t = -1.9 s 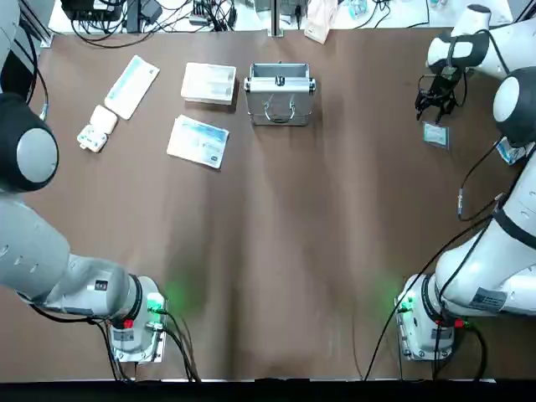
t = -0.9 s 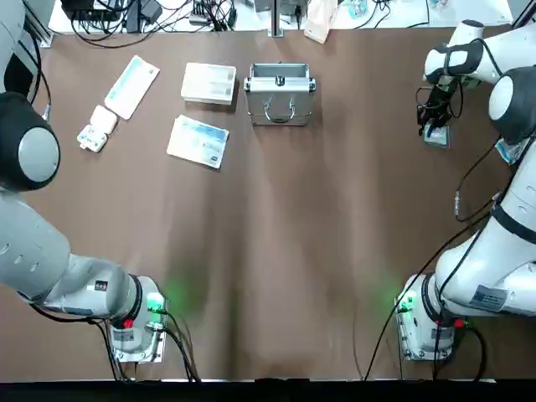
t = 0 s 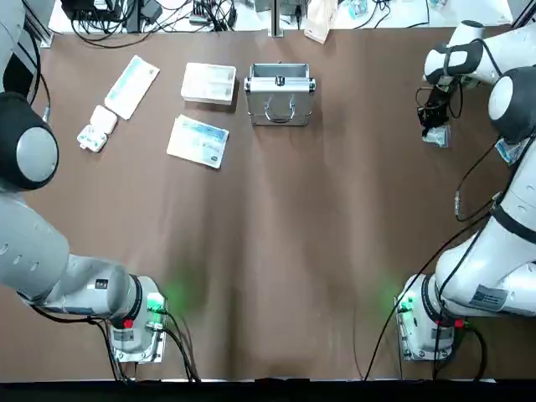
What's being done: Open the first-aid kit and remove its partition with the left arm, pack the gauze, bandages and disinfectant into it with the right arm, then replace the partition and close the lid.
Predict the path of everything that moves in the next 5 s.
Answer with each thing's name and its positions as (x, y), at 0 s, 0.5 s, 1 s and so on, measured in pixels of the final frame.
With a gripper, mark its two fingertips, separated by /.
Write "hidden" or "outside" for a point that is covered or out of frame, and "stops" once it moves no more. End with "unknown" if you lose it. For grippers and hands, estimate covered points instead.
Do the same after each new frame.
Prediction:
small blue-edged sachet: (435, 136) (425, 125) (392, 95) (356, 75) (319, 62) (292, 78) hidden hidden hidden hidden hidden
right gripper: (423, 136)/(425, 137) (416, 121)/(418, 122) (385, 86)/(387, 87) (350, 63)/(353, 64) (315, 49)/(317, 49) (287, 68)/(290, 69) (272, 79)/(274, 80) (263, 76)/(278, 81) (278, 69)/(296, 77) (321, 55)/(340, 64) (367, 40)/(388, 50)

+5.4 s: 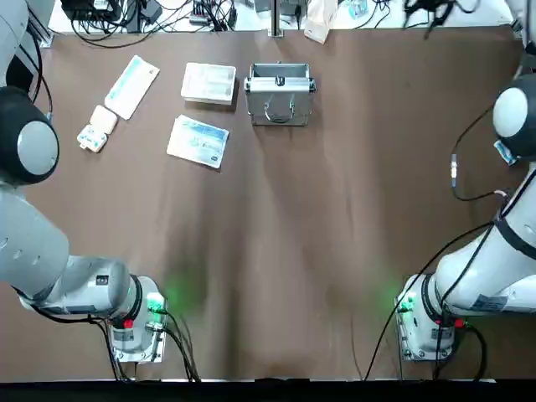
blue and white bandage packet: (510, 148) (510, 148) (510, 148) (510, 148) (510, 148) (510, 148) (511, 150) (512, 152) (508, 149) (499, 141) (477, 100)
right gripper: (405, 28)/(425, 39) (459, 51)/(481, 59) (486, 85)/(506, 91) (495, 119)/(514, 123) (498, 136)/(515, 138) (499, 140)/(515, 142) (499, 143)/(515, 145) (503, 148)/(513, 149) (501, 145)/(507, 146) (491, 136)/(496, 138) (471, 94)/(476, 96)

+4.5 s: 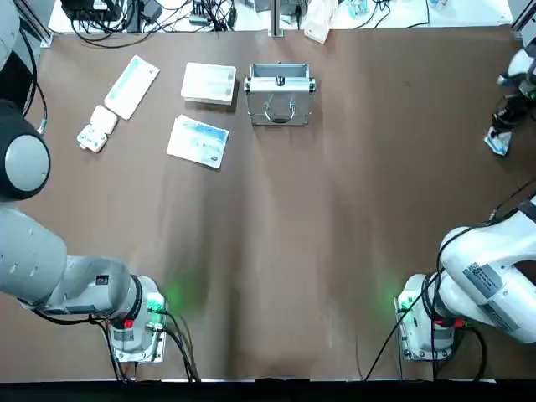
blue and white bandage packet: (498, 141) (476, 97) (425, 59) (377, 48) (333, 38) (313, 53) (292, 68) (279, 79) hidden hidden hidden
left gripper: outside outside outside outside outside outside outside outside (127, 23)/(153, 24) (143, 29)/(169, 30) (154, 37)/(180, 37)
right gripper: (491, 136)/(496, 137) (469, 91)/(474, 93) (421, 54)/(426, 57) (375, 43)/(380, 45) (334, 33)/(339, 36) (314, 49)/(319, 51) (293, 64)/(298, 67) (279, 75)/(286, 78) (278, 75)/(290, 80) (281, 70)/(296, 77) (293, 57)/(310, 70)

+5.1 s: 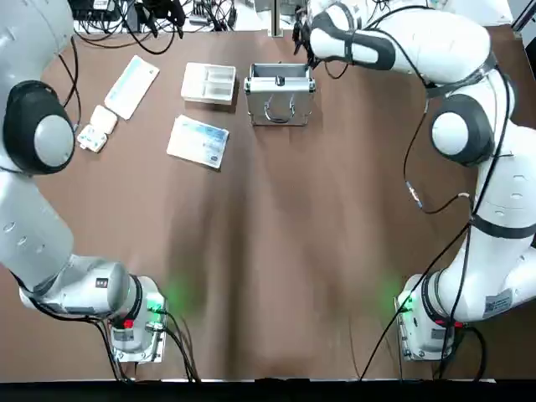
white partition tray: (209, 84) (209, 84) (209, 84) (209, 84) (209, 84) (209, 84) (209, 84) (209, 79) (203, 58) (211, 50) (227, 51)
left gripper: (156, 38)/(182, 39) (171, 50)/(194, 51) (186, 66)/(207, 66) (195, 79)/(214, 79) (196, 85)/(213, 86) (198, 88)/(210, 88) (202, 88)/(208, 88) (202, 83)/(206, 83) (195, 64)/(199, 64) (203, 57)/(207, 57) (218, 57)/(222, 57)
right gripper: (295, 55)/(312, 69) (326, 36)/(341, 50) (356, 23)/(373, 34) (374, 16)/(392, 26) (396, 11)/(414, 19) (426, 3)/(446, 9) outside outside (448, 1)/(472, 3) (450, 1)/(474, 3) (454, 0)/(476, 3)

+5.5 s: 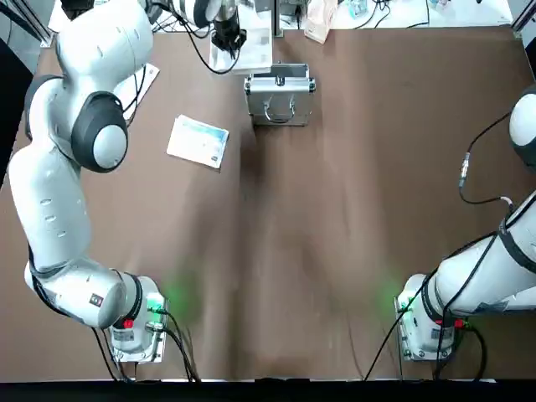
white partition tray: (241, 51) (255, 54) (265, 54) (273, 55) (275, 57) (276, 61) (276, 67) (275, 70) (277, 69) stops
left gripper: (232, 58)/(235, 58) (245, 62)/(249, 62) (256, 64)/(259, 64) (264, 65)/(267, 65) (267, 67)/(270, 67) (267, 72)/(270, 72) (266, 76)/(270, 76) (266, 78)/(269, 78) (268, 79)/(271, 79) stops

